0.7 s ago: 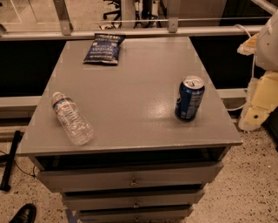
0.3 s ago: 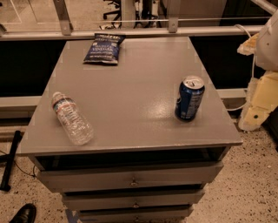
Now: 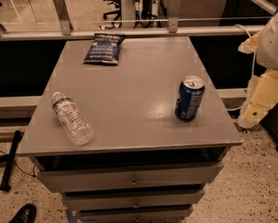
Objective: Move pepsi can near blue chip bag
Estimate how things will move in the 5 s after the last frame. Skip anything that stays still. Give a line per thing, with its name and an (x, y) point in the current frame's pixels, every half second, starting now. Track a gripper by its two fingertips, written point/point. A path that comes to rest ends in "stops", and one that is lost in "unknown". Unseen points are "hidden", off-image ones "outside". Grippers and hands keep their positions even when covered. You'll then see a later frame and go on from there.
blue pepsi can: (189, 98) (189, 98) (189, 98) (189, 98) (189, 97) (188, 93) (187, 81) (190, 70) (183, 63) (169, 57) (154, 48)
white gripper with yellow fingers: (243, 124)/(240, 48) (226, 116)/(233, 53) (209, 112)/(222, 58) (193, 112)/(210, 64) (184, 107)/(197, 73) (178, 98)/(185, 78) (178, 85)/(183, 67) (181, 75)/(187, 56) (174, 68)/(181, 50) (160, 61)/(167, 45) (146, 51)/(153, 37)

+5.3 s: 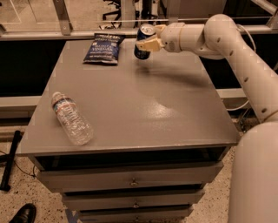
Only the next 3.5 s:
blue pepsi can: (145, 42) (139, 43) (135, 46) (132, 47) stops
white gripper with yellow fingers: (137, 44)/(144, 31) (132, 46)/(138, 33) (128, 48)/(134, 35) (125, 51)/(132, 36) (124, 57)/(133, 34) (124, 61)/(134, 33) (137, 59)/(152, 30) (149, 55)/(169, 27)

